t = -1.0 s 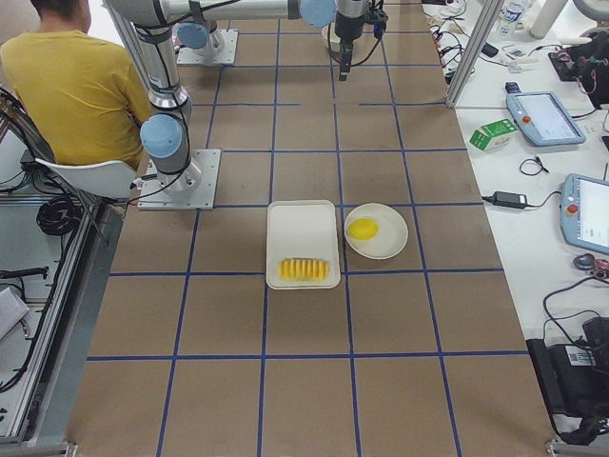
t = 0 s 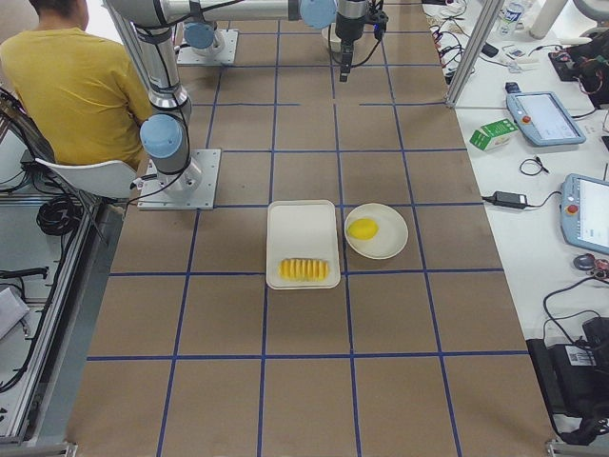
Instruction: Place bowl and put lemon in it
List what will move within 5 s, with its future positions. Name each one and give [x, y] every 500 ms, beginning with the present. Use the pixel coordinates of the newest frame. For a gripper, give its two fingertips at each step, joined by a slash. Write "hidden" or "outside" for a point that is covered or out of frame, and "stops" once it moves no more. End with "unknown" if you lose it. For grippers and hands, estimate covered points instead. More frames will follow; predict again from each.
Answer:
yellow lemon: [363, 228] [363, 228] [363, 228] [363, 228] [363, 228] [363, 228] [363, 228] [362, 228] [361, 228] [361, 224] [357, 195]
white bowl: [338, 38] hidden hidden hidden hidden [339, 34] [340, 45] [341, 61] [339, 79] [338, 91] [338, 91]
left gripper: outside outside outside outside outside [339, 30]/[340, 27] [339, 40]/[340, 37] [339, 55]/[340, 52] [336, 72]/[336, 69] [339, 77]/[338, 73] [347, 68]/[346, 63]
right gripper: [343, 81]/[344, 72] [343, 87]/[344, 78] [344, 93]/[345, 84] [347, 108]/[349, 98] [353, 131]/[355, 121] [359, 154]/[361, 143] [367, 189]/[367, 177] [376, 226]/[372, 213] [373, 233]/[369, 221] [371, 233]/[367, 221] [366, 203]/[364, 191]

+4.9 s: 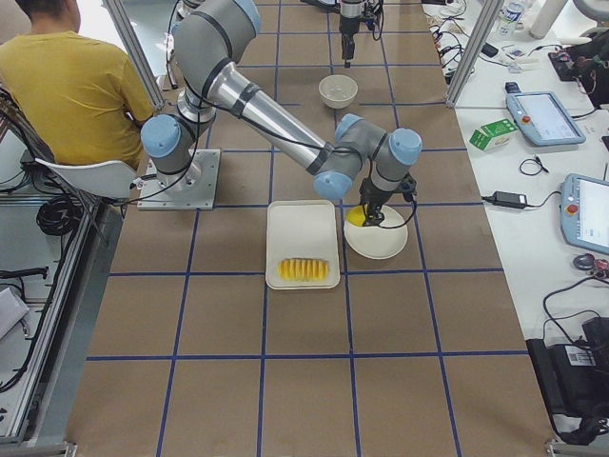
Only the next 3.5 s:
yellow lemon: [361, 216] [347, 140] [342, 113] [338, 92] [335, 82] [334, 89] [336, 91] [337, 93]
right gripper: [370, 225]/[367, 212] [355, 148]/[354, 137] [348, 120]/[348, 110] [343, 99]/[343, 90] [340, 89]/[339, 80] [340, 94]/[340, 86] [343, 93]/[342, 84] [345, 92]/[345, 82]

